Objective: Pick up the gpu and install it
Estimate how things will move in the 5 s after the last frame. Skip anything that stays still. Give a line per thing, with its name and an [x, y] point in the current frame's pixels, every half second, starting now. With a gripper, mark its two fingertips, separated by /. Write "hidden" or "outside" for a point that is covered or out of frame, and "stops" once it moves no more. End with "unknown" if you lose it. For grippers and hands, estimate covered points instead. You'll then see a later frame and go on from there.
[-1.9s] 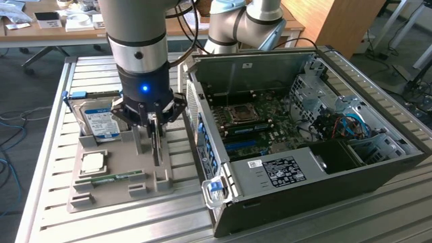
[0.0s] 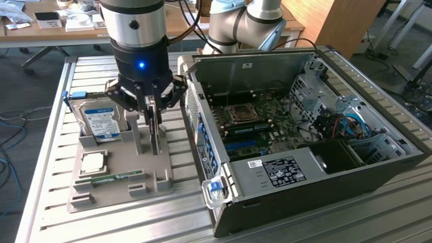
graphics card: [153, 126] [153, 124] [153, 122] [153, 120] [153, 119] [152, 112] [151, 104] [150, 96] [149, 90] stops
gripper: [158, 121]/[149, 122] [158, 121]/[149, 121] [158, 121]/[149, 121] [158, 120]/[149, 120] [157, 115]/[148, 116] [157, 110]/[147, 111] [156, 103]/[146, 104] [155, 94]/[145, 94] [154, 86]/[144, 87] stops

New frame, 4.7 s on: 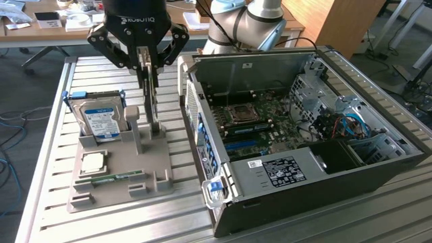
graphics card: [149, 88] [149, 86] [148, 83] [148, 79] [148, 76] [148, 76] [149, 75] [152, 75] [157, 75] [163, 74] [173, 73]
gripper: [154, 85]/[143, 85] [154, 84]/[143, 85] [153, 81]/[143, 82] [153, 77]/[142, 78] [153, 74]/[142, 75] [153, 74]/[142, 75] [154, 74]/[143, 75] [156, 74]/[146, 74] [160, 74]/[149, 74] [165, 73]/[154, 74] [171, 73]/[160, 73]

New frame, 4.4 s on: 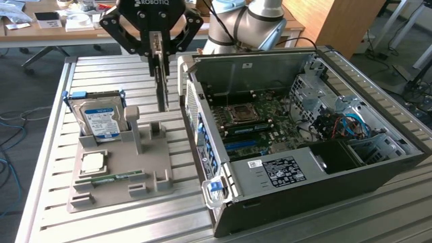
graphics card: [161, 74] [171, 74] [181, 73] [191, 72] [200, 72] [208, 71] [215, 71] [222, 70] [229, 70] [235, 69] [241, 68]
gripper: [164, 73]/[153, 74] [170, 73]/[159, 73] [177, 72]/[166, 73] [189, 71]/[179, 71] [199, 70]/[189, 71] [210, 69]/[200, 70] [217, 68]/[208, 69] [223, 68]/[214, 68] [230, 67]/[220, 68] [235, 67]/[226, 67] [240, 66]/[231, 67]

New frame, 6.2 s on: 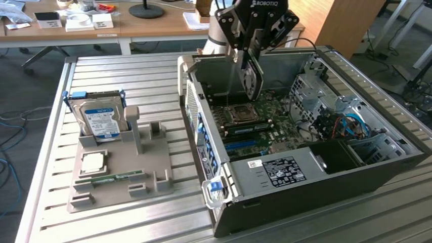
graphics card: [250, 67] [253, 66] [256, 66] [261, 66] [265, 65] [271, 64] [276, 64] [280, 63] [284, 63] [288, 62] [292, 62]
gripper: [250, 65]/[241, 66] [253, 65]/[244, 66] [257, 65]/[248, 65] [260, 64]/[252, 65] [264, 64]/[256, 64] [270, 63]/[262, 64] [276, 63]/[267, 63] [280, 63]/[272, 63] [285, 62]/[277, 63] [289, 62]/[281, 62] [293, 61]/[285, 62]

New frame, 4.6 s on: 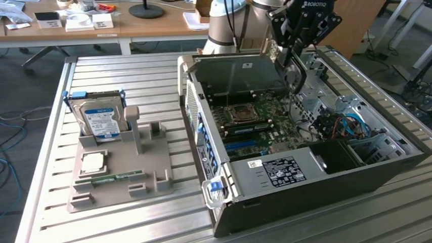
graphics card: [289, 62] [292, 61] [295, 61] [297, 61] [298, 61] [299, 61] [301, 60] [305, 59] [311, 59] [316, 58] [320, 58]
gripper: [290, 62]/[282, 62] [294, 61]/[286, 62] [297, 61]/[289, 61] [300, 61]/[292, 61] [300, 61]/[293, 61] [300, 61]/[293, 61] [303, 61]/[295, 61] [307, 60]/[300, 61] [313, 60]/[305, 60] [319, 59]/[312, 60] [324, 59]/[317, 59]

